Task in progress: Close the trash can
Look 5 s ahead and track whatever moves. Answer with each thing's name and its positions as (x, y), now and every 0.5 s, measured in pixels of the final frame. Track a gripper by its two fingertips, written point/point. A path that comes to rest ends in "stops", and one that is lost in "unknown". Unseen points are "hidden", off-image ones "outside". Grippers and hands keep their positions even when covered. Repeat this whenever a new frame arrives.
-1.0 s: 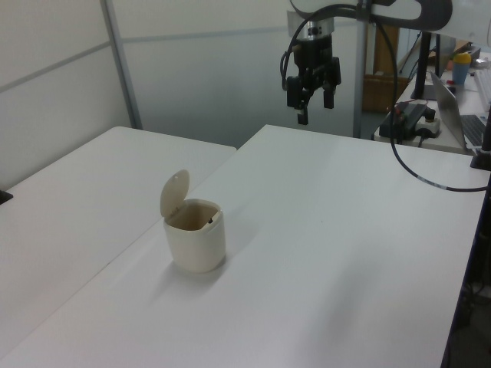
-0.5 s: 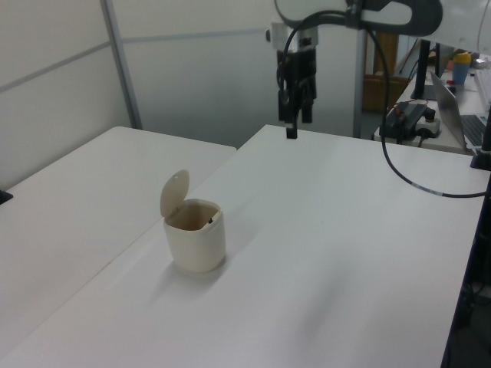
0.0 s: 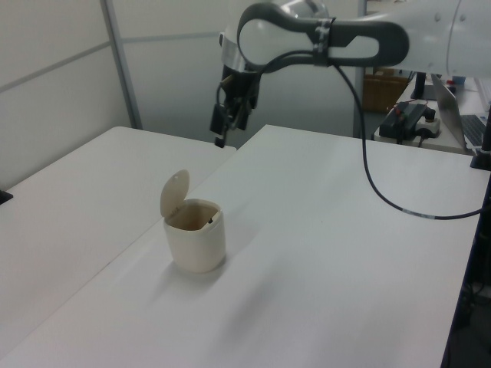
cream trash can lid: (175, 193) (175, 193) (175, 193) (175, 193) (182, 199) (189, 208) (193, 215) stops
gripper: (240, 129)/(219, 145) (203, 139)/(177, 153) (189, 153)/(166, 166) (179, 164)/(172, 168) (183, 180)/(183, 180) (203, 203)/(203, 204) (207, 219)/(207, 219) (206, 216)/(206, 217) (231, 179)/(223, 187) (276, 137)/(259, 156) (280, 133)/(262, 153)

